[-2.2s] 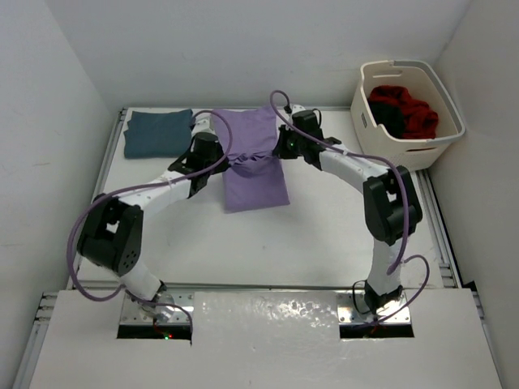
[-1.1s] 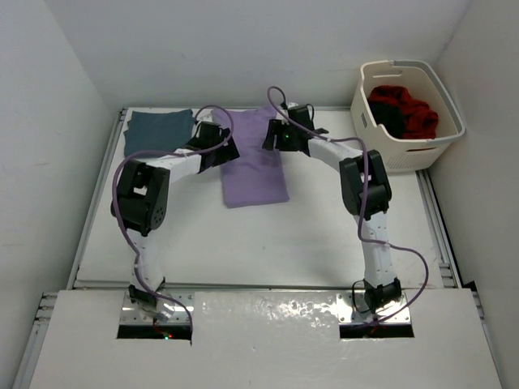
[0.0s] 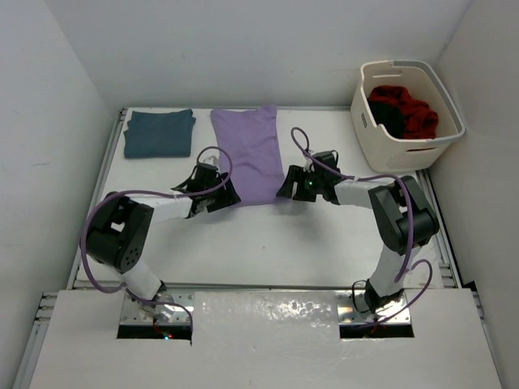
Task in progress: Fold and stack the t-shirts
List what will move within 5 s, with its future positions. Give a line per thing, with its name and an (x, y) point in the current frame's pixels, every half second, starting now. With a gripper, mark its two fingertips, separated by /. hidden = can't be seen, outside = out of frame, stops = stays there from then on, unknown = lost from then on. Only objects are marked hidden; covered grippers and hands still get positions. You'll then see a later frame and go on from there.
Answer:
purple t-shirt: (251, 156) (251, 156) (251, 163) (254, 175) (254, 170) (255, 168) (254, 166) (252, 164) (251, 162) stops
robot's left gripper: (227, 205)/(240, 200) (234, 205)/(237, 205) (235, 210)/(236, 210) (237, 214)/(238, 213) (234, 181)/(235, 180) (223, 154)/(224, 153) (226, 142)/(227, 142) (211, 142)/(231, 134) (222, 138)/(242, 130) (226, 144)/(244, 136) (223, 136)/(242, 130)
robot's right gripper: (278, 194)/(292, 197) (279, 195)/(289, 198) (285, 202)/(286, 202) (293, 206)/(294, 206) (284, 165)/(284, 165) (278, 138)/(279, 138) (274, 129)/(275, 129) (260, 122)/(279, 124) (256, 122)/(273, 123) (252, 126)/(266, 130) (260, 125)/(276, 128)

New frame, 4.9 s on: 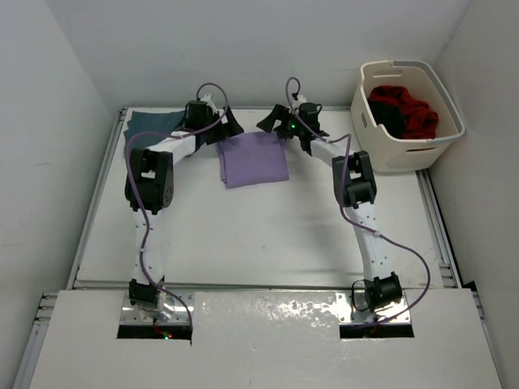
purple t-shirt: (253, 159) (253, 158) (253, 158) (255, 158) (237, 152) (206, 142) (192, 130) (182, 125) (177, 121) (170, 125) (164, 129)
robot's left gripper: (224, 137)/(243, 131) (211, 147)/(233, 141) (217, 158)/(235, 152) (232, 158)/(234, 157) (218, 147)/(220, 147) (190, 120)/(192, 121) (178, 102)/(179, 103) (166, 100)/(168, 101) (166, 95)/(168, 96) (147, 98)/(149, 99) (131, 105)/(156, 113)
robot's right gripper: (259, 124)/(275, 128) (279, 110)/(301, 108) (288, 146)/(310, 144) (292, 147)/(315, 145) (296, 152)/(320, 150) (298, 153)/(323, 151) (299, 159)/(323, 156) (298, 157)/(322, 154) (296, 158)/(320, 156) stops

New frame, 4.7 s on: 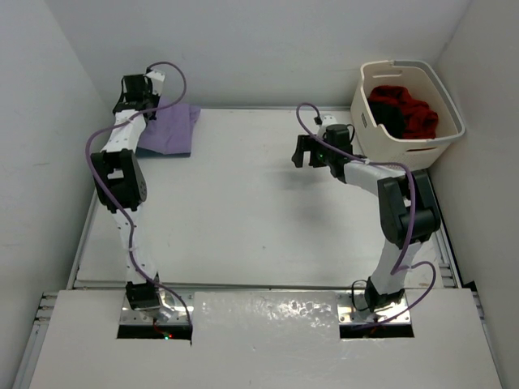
black t-shirt: (388, 119) (388, 119) (388, 119) (388, 119) (388, 119) (389, 119) (391, 108) (392, 82) (337, 83) (286, 168) (281, 187)
robot's left gripper: (146, 110)/(148, 111) (125, 99)/(153, 105) (136, 79)/(167, 75) (184, 133)/(212, 129) (186, 128)/(214, 126) (187, 129)/(215, 126) (187, 129)/(215, 126) (188, 128)/(215, 125) (183, 130)/(211, 127) (168, 139)/(197, 131) (191, 182)/(217, 175)
robot's right gripper: (294, 158)/(317, 156) (293, 158)/(317, 155) (300, 151)/(326, 149) (350, 79)/(380, 84) (394, 109)/(419, 119) (398, 122)/(399, 122) (412, 76)/(413, 77) (409, 25)/(411, 25) outside (304, 85)/(306, 84) (310, 163)/(337, 159)

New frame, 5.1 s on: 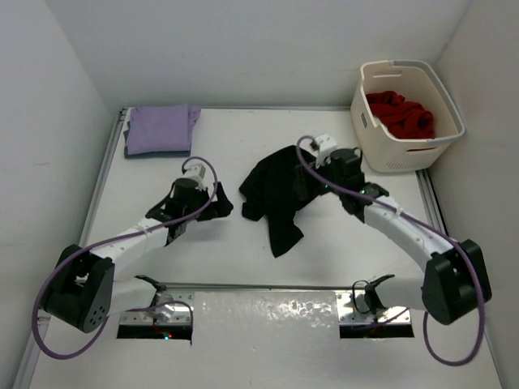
black t-shirt: (281, 191) (282, 190) (284, 186) (277, 185) (283, 178) (273, 152) (276, 140) (278, 165) (281, 186) stops
robot's left gripper: (207, 209)/(231, 205) (207, 216)/(231, 212) (211, 214)/(234, 211) (241, 213)/(259, 215) (244, 202)/(245, 203) (171, 106)/(172, 105) (83, 104)/(85, 103) (136, 125)/(137, 124) (164, 181)/(189, 168) (216, 183)/(243, 181) (236, 209)/(251, 211)
robot's right gripper: (295, 185)/(321, 174) (267, 254)/(284, 233) (281, 227)/(282, 226) (307, 186)/(308, 186) (333, 172)/(334, 172) (407, 123)/(407, 124) (481, 99)/(482, 100) (411, 55)/(412, 55) (317, 111)/(344, 109) (294, 179)/(322, 172) (277, 232)/(299, 223)

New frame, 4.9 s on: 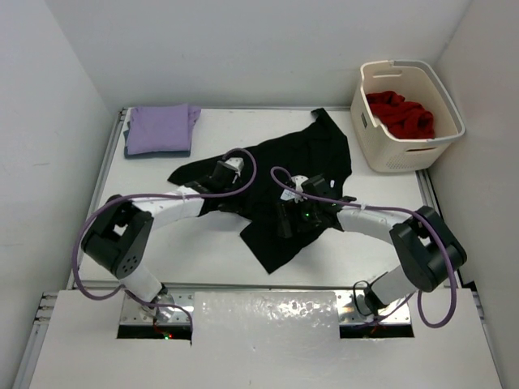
black t-shirt: (280, 184) (280, 184) (280, 181) (287, 188) (290, 195) (288, 195) (288, 195) (288, 195) (285, 198) (282, 201) (280, 203)
robot's left gripper: (231, 206)/(251, 208) (243, 210)/(245, 210) (242, 171)/(243, 171) (222, 112)/(223, 112) (205, 126)/(207, 125) (187, 118)/(213, 110) (212, 207)/(240, 204) (198, 238)/(221, 231) (202, 234)/(203, 234) (159, 262)/(186, 246) (194, 189)/(221, 177)
robot's right gripper: (279, 232)/(301, 224) (277, 230)/(298, 220) (265, 245)/(283, 229) (290, 253)/(313, 243) (329, 278)/(359, 278) (316, 239)/(344, 235) (315, 201)/(343, 201) (318, 204)/(345, 205) (322, 205)/(349, 207) (326, 206)/(352, 209) (317, 178)/(344, 177)

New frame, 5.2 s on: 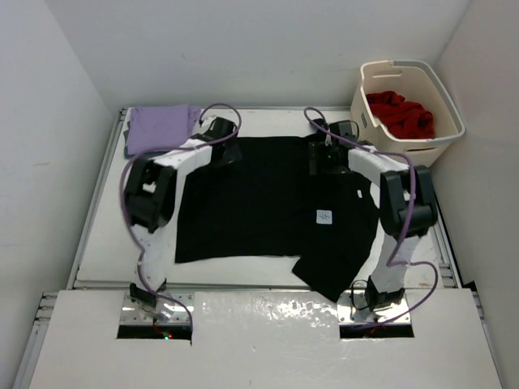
black t-shirt: (280, 203) (273, 184) (272, 176) (273, 172) (273, 171) (273, 171) (273, 171) (273, 171) (278, 176) (280, 187) (280, 189)
robot's left gripper: (208, 167)/(233, 159) (202, 148)/(225, 139) (210, 132)/(232, 126) (183, 148)/(209, 135) (163, 240)/(184, 219) (162, 234)/(179, 216) (173, 215)/(175, 213) (176, 214)/(176, 213) (178, 216)/(179, 215) (174, 238)/(175, 238) (183, 220)/(184, 219)
robot's right gripper: (313, 172)/(338, 171) (305, 153)/(329, 151) (308, 146)/(332, 144) (305, 169)/(332, 157) (301, 211)/(327, 199) (305, 229)/(330, 215) (306, 244)/(330, 229) (310, 263)/(329, 249) (324, 265)/(325, 265) (350, 284)/(350, 283) (338, 243)/(339, 243)

